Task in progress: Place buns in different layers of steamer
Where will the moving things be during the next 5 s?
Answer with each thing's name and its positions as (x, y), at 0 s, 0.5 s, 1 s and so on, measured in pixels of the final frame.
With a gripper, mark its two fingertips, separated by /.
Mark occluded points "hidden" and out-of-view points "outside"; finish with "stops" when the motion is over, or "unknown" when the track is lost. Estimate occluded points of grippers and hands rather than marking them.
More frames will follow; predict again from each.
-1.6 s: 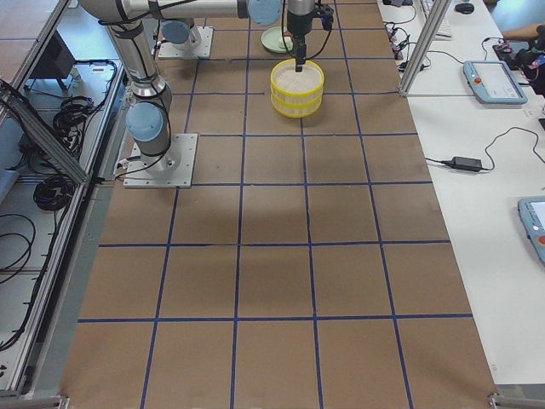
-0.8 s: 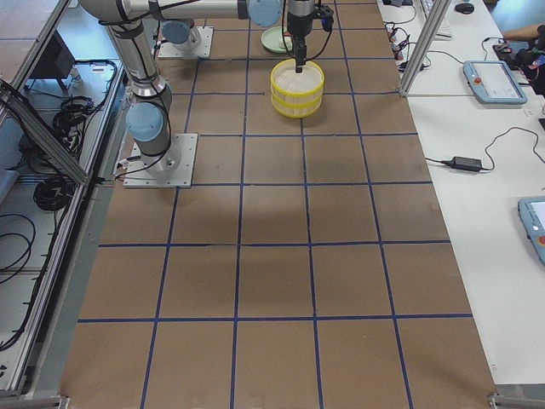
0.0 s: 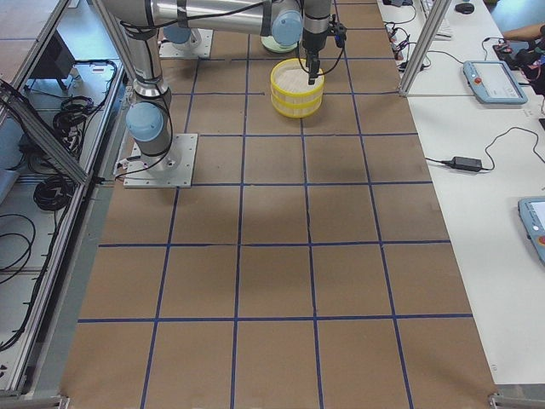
yellow steamer layer with white liner: (297, 83) (297, 83) (297, 83) (297, 82) (298, 81) (299, 80) (301, 80) (304, 79) stops
robot's left gripper: (284, 3)/(282, 14) (284, 17)/(285, 28) (282, 27)/(285, 38) (282, 32)/(285, 42) (282, 37)/(284, 43) (283, 39)/(284, 40) (285, 34)/(285, 34) (287, 31)/(288, 31) (293, 45)/(293, 45) (299, 69)/(299, 69) (300, 63)/(305, 69)
robot's right gripper: (308, 66)/(310, 83) (309, 74)/(311, 90) (302, 81)/(302, 96) (300, 88)/(300, 99) (300, 92)/(300, 98) (300, 94)/(301, 95) (302, 89)/(302, 90) (309, 91)/(309, 93) stops

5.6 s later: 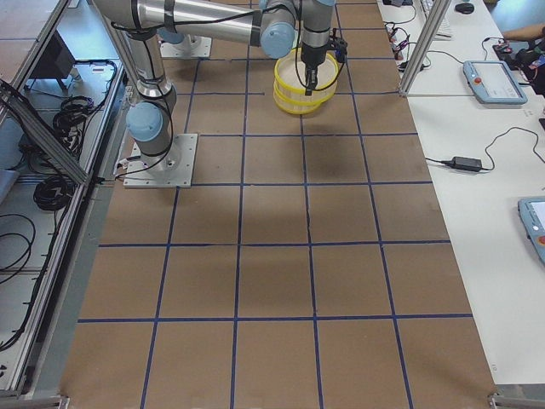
robot's left gripper: (304, 22)/(308, 33) (291, 16)/(295, 28) (283, 20)/(288, 32) (284, 21)/(287, 34) (286, 26)/(290, 38) (285, 31)/(287, 36) (284, 32)/(285, 33) (282, 22)/(282, 22) (286, 21)/(287, 22) (292, 23)/(292, 24) (295, 23)/(295, 23)
robot's right gripper: (308, 93)/(308, 95) (309, 91)/(309, 93) (309, 86)/(309, 87) (310, 80)/(310, 82) (310, 82)/(310, 84) (306, 86)/(306, 87) (302, 88)/(302, 90) (300, 89)/(300, 90) stops

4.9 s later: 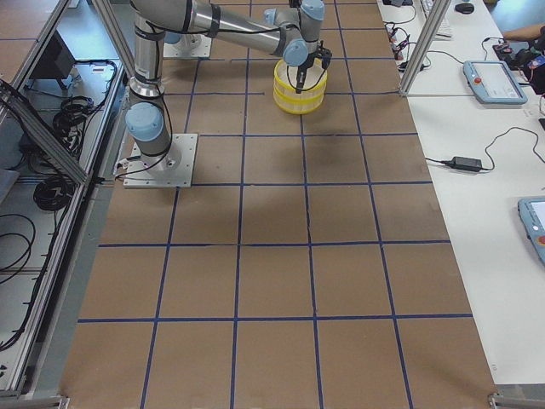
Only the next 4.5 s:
robot's left gripper: (294, 22)/(294, 22) (295, 24)/(296, 24) (297, 30)/(297, 30) (298, 37)/(300, 39) (298, 30)/(303, 34) (297, 12)/(301, 19) outside outside stops
robot's right gripper: (298, 91)/(298, 92) (297, 91)/(297, 93) (301, 83)/(300, 95) (304, 79)/(304, 95) (303, 76)/(303, 92) (302, 75)/(302, 92) (302, 75)/(302, 92) (303, 73)/(302, 89) (298, 64)/(297, 81) (293, 60)/(292, 77)

